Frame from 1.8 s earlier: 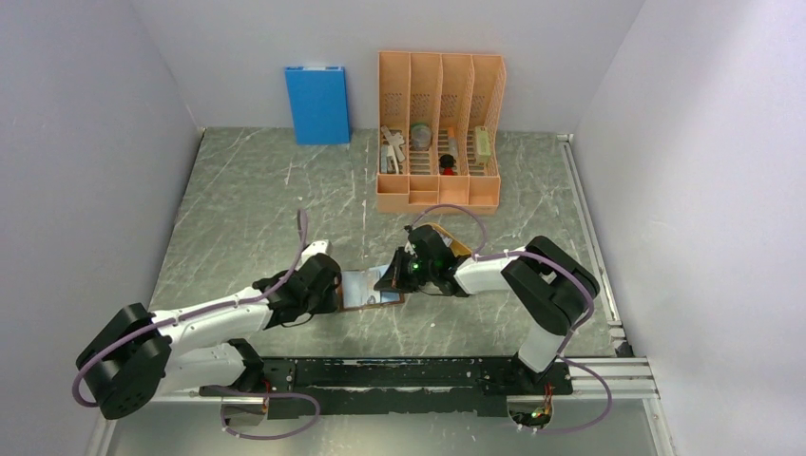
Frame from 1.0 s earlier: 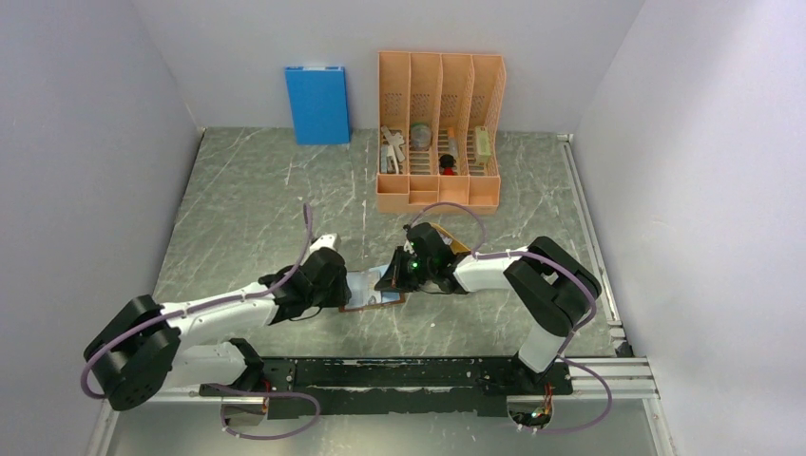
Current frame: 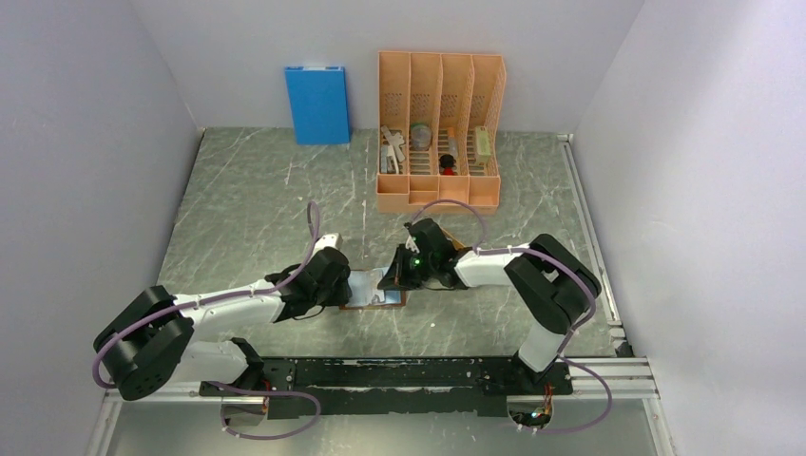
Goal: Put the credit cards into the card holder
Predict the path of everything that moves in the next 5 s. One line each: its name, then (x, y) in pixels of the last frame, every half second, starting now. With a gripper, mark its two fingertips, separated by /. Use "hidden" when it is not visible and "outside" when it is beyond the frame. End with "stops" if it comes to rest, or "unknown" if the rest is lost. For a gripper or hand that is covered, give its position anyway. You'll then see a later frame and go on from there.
silver credit card: (380, 285) (377, 285) (377, 286) (374, 286) (369, 286) (366, 286) stops
robot's left gripper: (343, 293)/(350, 292) (342, 292)/(351, 292) (343, 292)/(351, 291) (343, 292)/(351, 291) (334, 296)/(345, 295) (336, 293)/(341, 293) (338, 293)/(339, 293) (339, 293)/(341, 293) (341, 294)/(342, 294) (340, 294)/(341, 294) (329, 295)/(333, 295)
robot's right gripper: (380, 287)/(380, 287) (377, 288)/(377, 288) (379, 286)/(379, 286) (376, 287)/(376, 287) (373, 287)/(373, 287) (372, 287)/(372, 287) (365, 287)/(365, 287) (362, 286)/(371, 288) (361, 288)/(369, 290) (358, 289)/(369, 291) (371, 269)/(391, 270)

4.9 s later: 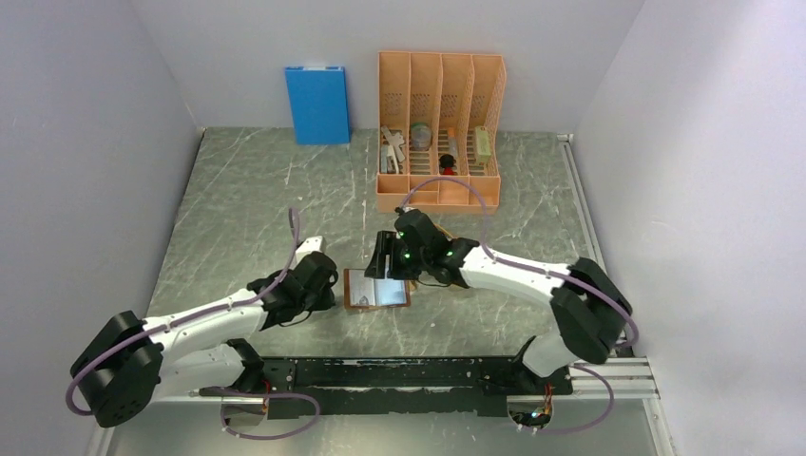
robot's left gripper: (330, 296)/(333, 295) (322, 282)/(338, 280) (322, 286)/(338, 284) (324, 289)/(338, 287) (324, 290)/(338, 289) stops
robot's right gripper: (367, 273)/(387, 274) (428, 240)/(447, 248) (433, 241)/(449, 253) (433, 252)/(445, 262) (435, 255)/(439, 259) (437, 253)/(438, 254) (438, 253)/(442, 256) (436, 257)/(444, 263) (433, 251)/(447, 262) (432, 245)/(444, 256) (434, 245)/(440, 251)

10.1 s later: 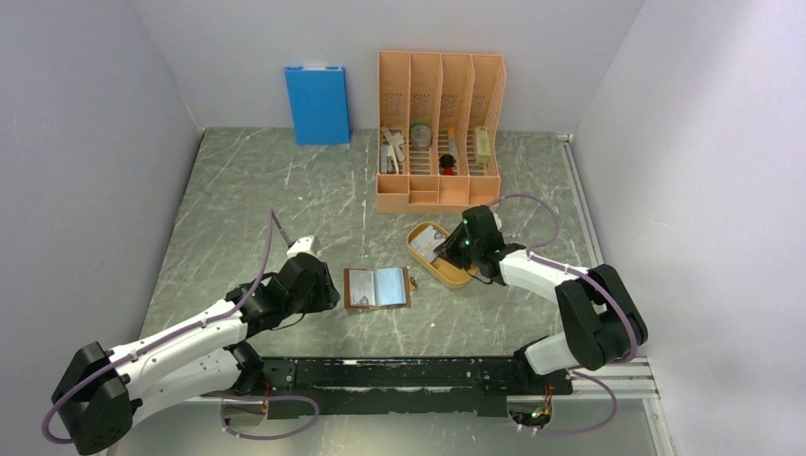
silver credit card: (429, 244) (429, 244) (429, 244) (429, 244) (431, 244) (432, 242) (434, 240) (427, 237) (423, 255) (418, 272) (414, 284)
robot's left gripper: (325, 297)/(339, 295) (325, 297)/(339, 295) (325, 297)/(339, 295) (325, 297)/(339, 295) (326, 297)/(339, 296) (326, 297)/(339, 296) (327, 289)/(340, 287) (321, 274)/(335, 272) (341, 280)/(358, 280) (358, 282)/(377, 283) (372, 285)/(389, 287)
robot's right gripper: (436, 250)/(440, 253) (432, 248)/(445, 258) (434, 249)/(440, 255) (436, 250)/(441, 254) (439, 250)/(441, 251) (441, 247)/(441, 247) (445, 240)/(445, 240) (432, 230)/(432, 230) (411, 275)/(411, 275) (424, 286)/(424, 286) (419, 285)/(419, 285)

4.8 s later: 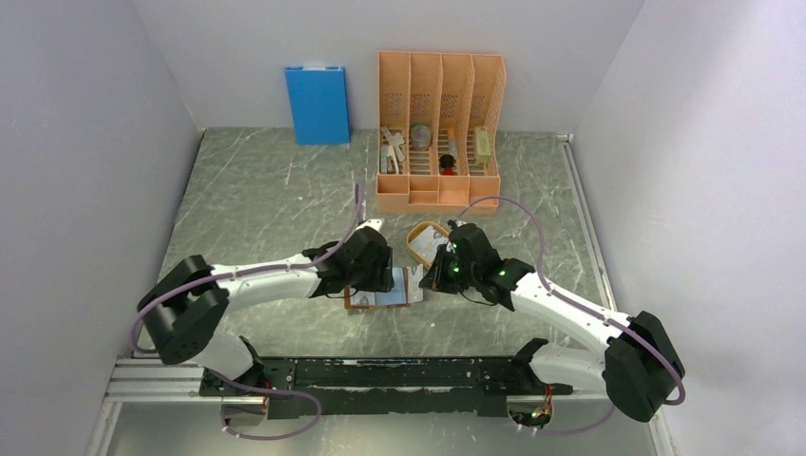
silver credit card: (416, 282) (411, 287) (411, 291) (409, 288) (407, 285) (404, 283) (403, 287) (398, 290) (391, 292) (384, 293) (376, 294)
robot's left gripper: (376, 282)/(393, 284) (371, 284)/(386, 285) (375, 284)/(378, 284) (376, 284)/(376, 284) (376, 284)/(376, 284) (375, 284)/(376, 284) (376, 284)/(376, 284) (373, 285)/(373, 285) (364, 284)/(372, 285) (358, 282)/(372, 284) (347, 275)/(365, 276)
robot's right gripper: (422, 284)/(422, 284) (416, 288)/(416, 288) (415, 292)/(415, 292) (413, 293)/(413, 293) (411, 277)/(411, 277) (412, 281)/(412, 281) (410, 286)/(410, 286) (405, 288)/(405, 288) (401, 289)/(401, 289) (395, 290)/(395, 290) (381, 293)/(381, 293)

